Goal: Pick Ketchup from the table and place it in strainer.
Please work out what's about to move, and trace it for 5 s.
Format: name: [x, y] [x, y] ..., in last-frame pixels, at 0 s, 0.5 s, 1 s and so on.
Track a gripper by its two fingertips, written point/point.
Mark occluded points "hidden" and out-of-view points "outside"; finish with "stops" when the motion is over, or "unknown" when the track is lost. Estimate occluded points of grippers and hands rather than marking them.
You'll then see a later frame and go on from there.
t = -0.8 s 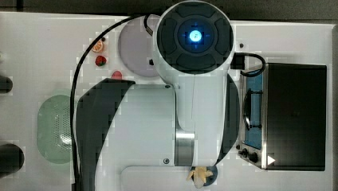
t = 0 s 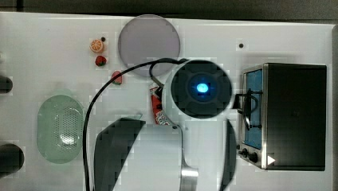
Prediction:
red ketchup bottle: [159, 108] hidden hidden hidden [163, 107] [165, 105] [163, 101] [138, 101] [103, 107] [69, 113] [65, 118]
gripper: [193, 124]/[167, 102] [177, 119]/[150, 114] [174, 110]/[149, 113] [174, 113]/[152, 116] [174, 120]/[154, 122] [172, 117]/[157, 118] [175, 115]/[156, 117] [153, 112]/[132, 116] [95, 130]/[75, 132] [67, 131]/[47, 132] [71, 137]/[48, 135]

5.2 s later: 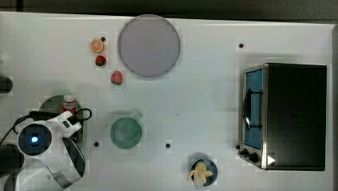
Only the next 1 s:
gripper: [72, 137]/[46, 134] [69, 120]/[41, 116] [120, 87]/[90, 70]

